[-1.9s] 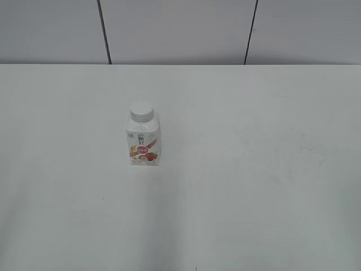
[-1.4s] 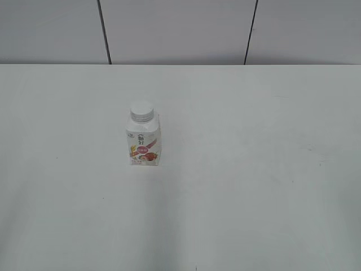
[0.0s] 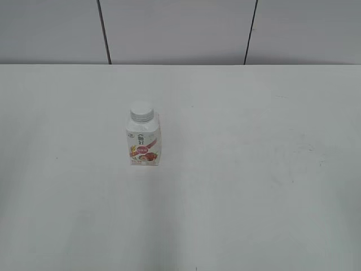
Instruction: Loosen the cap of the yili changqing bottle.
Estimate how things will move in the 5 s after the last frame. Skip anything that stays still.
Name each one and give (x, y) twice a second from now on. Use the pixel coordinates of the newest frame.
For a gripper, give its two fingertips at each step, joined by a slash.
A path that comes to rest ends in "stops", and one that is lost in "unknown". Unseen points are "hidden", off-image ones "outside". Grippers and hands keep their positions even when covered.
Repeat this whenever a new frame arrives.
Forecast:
robot's left gripper: outside outside outside outside (30, 84)/(52, 91) (90, 97)/(101, 108) (108, 125)/(114, 149) (122, 123)/(128, 143) (146, 132)/(150, 154) (147, 134)/(151, 151) (147, 135)/(150, 148)

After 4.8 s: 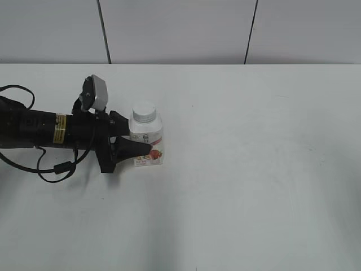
robot's right gripper: (259, 31)/outside outside (333, 73)/(358, 74) (299, 71)/(322, 71) (221, 70)/(243, 69) (162, 72)/(185, 72) (132, 88)/(158, 86) (132, 97)/(159, 91) (131, 97)/(157, 90) (128, 111)/(154, 104) (131, 111)/(157, 104)

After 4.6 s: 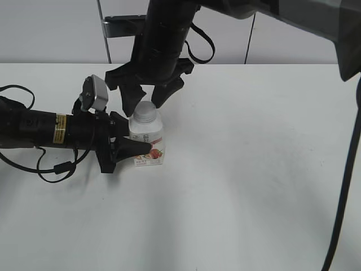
white bottle cap: (144, 110) (144, 110) (143, 110) (143, 110) (144, 110) (144, 110) (144, 110) (152, 77) (171, 69) (215, 88) (264, 118)
robot's right gripper: (129, 111)/(154, 104) (132, 112)/(157, 104) (137, 111)/(153, 106) (137, 111)/(151, 104) (134, 117)/(157, 106) (138, 116)/(154, 106) (146, 116)/(146, 99) (143, 84)/(154, 70) (155, 70)/(176, 66) (217, 82)/(238, 78) (252, 128)/(271, 124)

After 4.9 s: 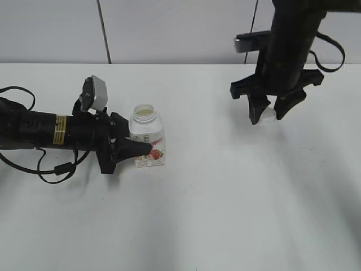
white bottle cap: (266, 116) (256, 130) (250, 142) (248, 150) stops
robot's left gripper: (148, 136)/(151, 148) (150, 135)/(152, 147) (151, 134)/(153, 146) (151, 134)/(154, 148) (141, 133)/(142, 155) (107, 116)/(108, 135) (39, 58)/(56, 71) outside outside outside outside
robot's right gripper: (253, 123)/(274, 119) (243, 142)/(262, 139) (241, 151)/(260, 148) (234, 138)/(262, 134) (238, 113)/(267, 110) (244, 87)/(276, 83) (249, 41)/(282, 36) (285, 24)/(320, 9) (305, 47)/(342, 33) (291, 55)/(327, 42) outside

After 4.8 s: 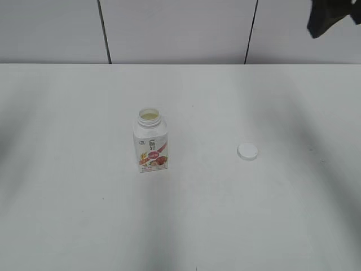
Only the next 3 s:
robot's right gripper: (326, 30)/outside outside outside stops

